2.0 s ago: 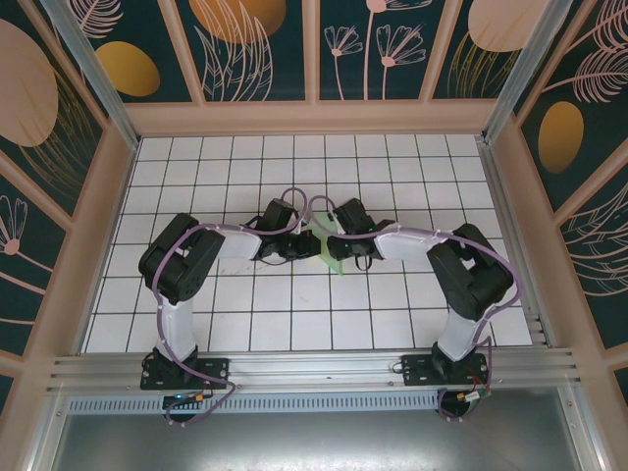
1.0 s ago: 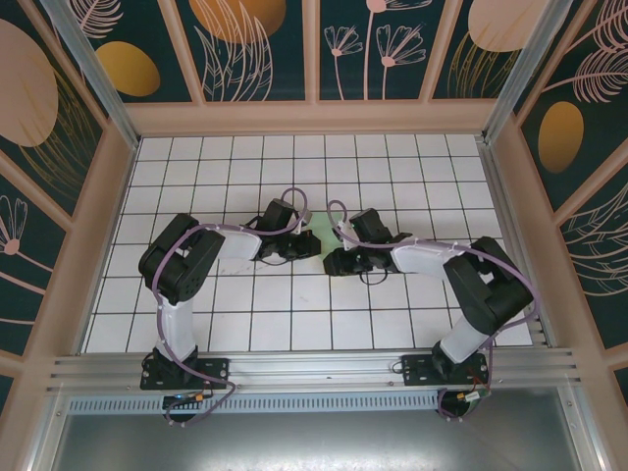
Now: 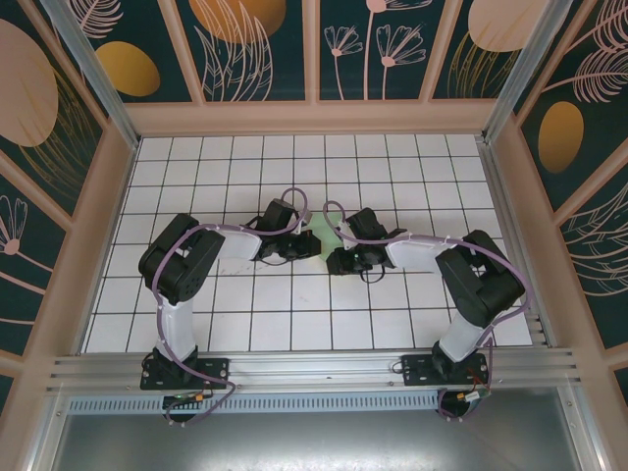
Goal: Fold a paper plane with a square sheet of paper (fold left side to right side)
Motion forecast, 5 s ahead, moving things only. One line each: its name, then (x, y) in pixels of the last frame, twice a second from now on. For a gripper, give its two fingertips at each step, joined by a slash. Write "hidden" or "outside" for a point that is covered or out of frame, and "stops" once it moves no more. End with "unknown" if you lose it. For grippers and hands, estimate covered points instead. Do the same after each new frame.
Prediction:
robot's left gripper: (320, 251)/(321, 251) (318, 251)/(320, 250) (325, 247)/(327, 247) (328, 257)/(330, 257) (326, 257)/(327, 256) (306, 243)/(308, 243) (287, 225)/(289, 225) (321, 246)/(322, 246) stops
robot's right gripper: (330, 268)/(337, 267) (334, 269)/(334, 269) (334, 269)/(334, 269) (334, 269)/(335, 269) (334, 269)/(335, 269) (332, 266)/(332, 266) (332, 266)/(332, 266) (331, 266)/(332, 266) (332, 267)/(332, 267) (336, 272)/(337, 272) (343, 274)/(344, 274)

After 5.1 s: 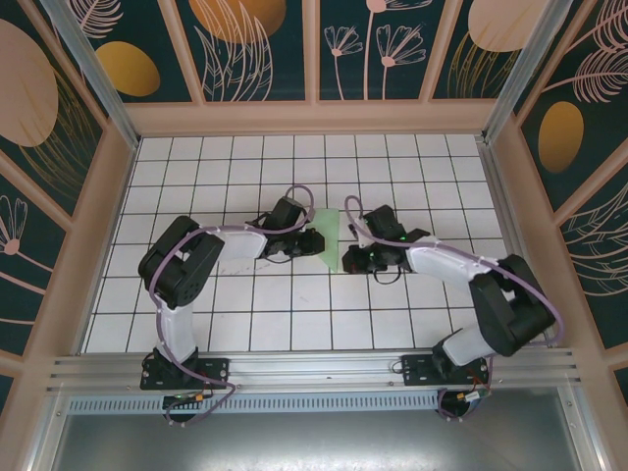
robot's left gripper: (319, 247)/(323, 246) (292, 225)/(305, 221) (299, 244)/(311, 237) (310, 240)/(319, 234) (313, 235)/(319, 231) (315, 232)/(319, 230) (316, 231)/(319, 229) (314, 232)/(320, 227) (298, 223)/(310, 215) (294, 229)/(302, 224) (306, 242)/(314, 238)
robot's right gripper: (344, 267)/(345, 267) (335, 242)/(347, 242) (334, 239)/(338, 239) (338, 239)/(339, 239) (330, 232)/(343, 230) (322, 257)/(336, 254) (324, 257)/(336, 255) (326, 256)/(333, 255) (327, 257)/(331, 257) (325, 259)/(327, 259) (325, 263)/(326, 262)

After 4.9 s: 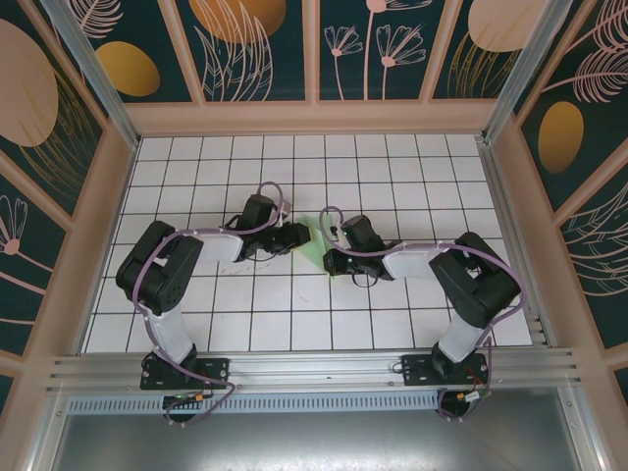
robot's right gripper: (325, 262)/(327, 262) (324, 263)/(326, 263) (324, 262)/(326, 262) (321, 259)/(330, 259) (330, 240)/(339, 242) (324, 243)/(330, 245) (327, 244)/(328, 244) stops

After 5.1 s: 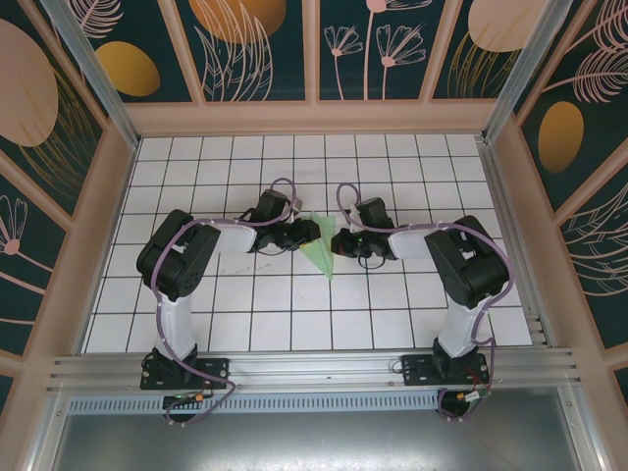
robot's left gripper: (312, 240)/(320, 235) (311, 239)/(319, 235) (316, 224)/(321, 222) (319, 232)/(324, 230) stops
robot's right gripper: (331, 247)/(332, 247) (331, 247)/(331, 247) (330, 248)/(330, 248) (328, 248)/(328, 248) (327, 247)/(329, 247) (328, 233)/(334, 233) (321, 254)/(325, 254) (319, 257)/(325, 258) (322, 256)/(331, 257) (321, 259)/(328, 260) (323, 260)/(323, 260)

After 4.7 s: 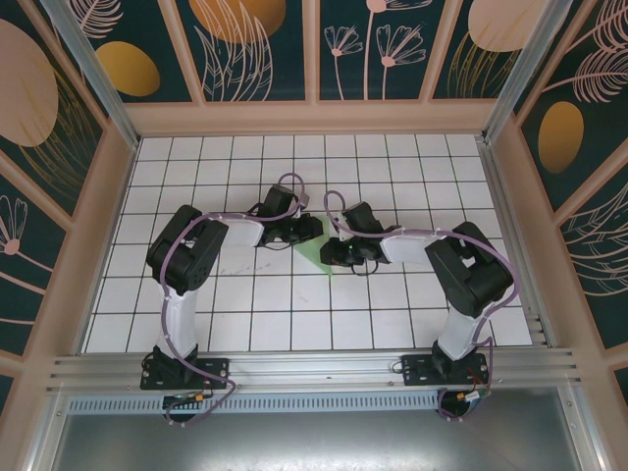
robot's right gripper: (321, 259)/(326, 259) (322, 260)/(323, 260) (318, 250)/(324, 251) (316, 259)/(321, 259) (317, 264)/(322, 264) (319, 267)/(325, 268) (321, 270)/(326, 270) (323, 272)/(327, 272) (329, 280)/(332, 280) (324, 261)/(326, 261) (323, 263)/(325, 263)

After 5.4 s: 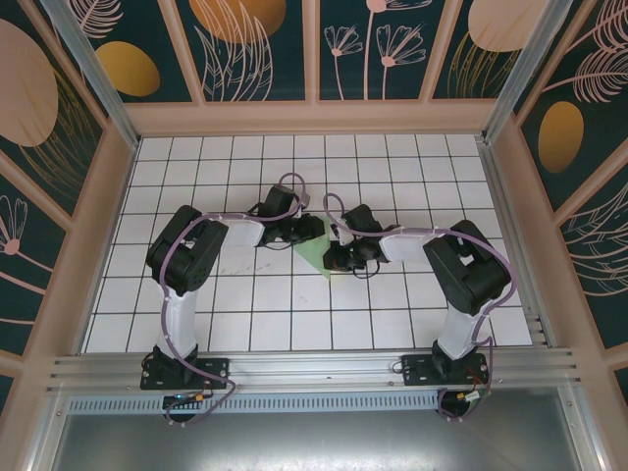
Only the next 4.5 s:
green folded paper: (312, 242) (312, 242) (312, 242) (313, 242) (314, 241) (315, 241) (315, 241) (318, 238) (318, 238) (327, 246)
robot's left gripper: (317, 233)/(323, 231) (304, 211)/(311, 209) (320, 246)/(324, 245) (321, 251)/(324, 250) (321, 248)/(323, 248) (316, 237)/(318, 237) (314, 228)/(316, 228) (315, 214)/(317, 213) (302, 195)/(305, 194) (273, 195)/(281, 192)
robot's right gripper: (325, 266)/(326, 266) (326, 266)/(326, 266) (326, 266)/(326, 266) (325, 266)/(326, 266) (326, 267)/(327, 267) (326, 267)/(327, 267) (326, 267)/(327, 267) (327, 264)/(327, 264) (327, 265)/(328, 265) (337, 271)/(338, 271)

